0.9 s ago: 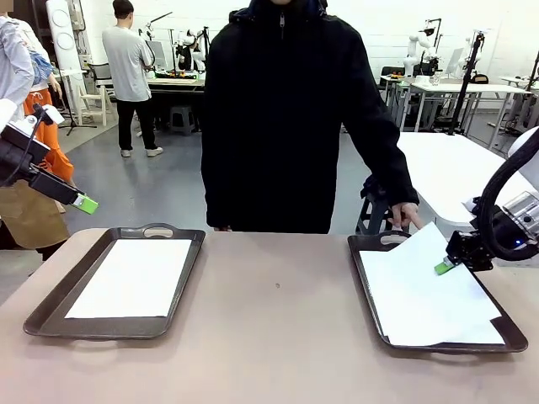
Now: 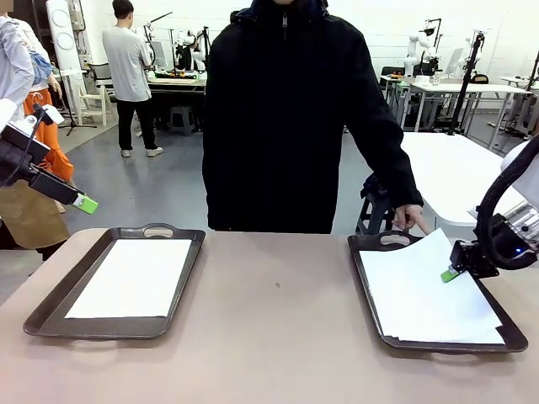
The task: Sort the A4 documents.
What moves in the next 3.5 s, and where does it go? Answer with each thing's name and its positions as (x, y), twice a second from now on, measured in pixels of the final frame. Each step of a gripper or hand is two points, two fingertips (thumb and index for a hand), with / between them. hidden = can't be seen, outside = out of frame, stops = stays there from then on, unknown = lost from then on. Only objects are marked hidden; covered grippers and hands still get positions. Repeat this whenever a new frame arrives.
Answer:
hand on the right: (408, 226)/(430, 234) (408, 227)/(431, 235) (409, 227)/(433, 236) (394, 216)/(415, 225) (355, 209)/(366, 212) (333, 223)/(339, 223) stops
robot's right gripper: (444, 280)/(444, 280) (440, 281)/(434, 276) (449, 281)/(432, 270) (461, 278)/(437, 265) (465, 277)/(438, 264) stops

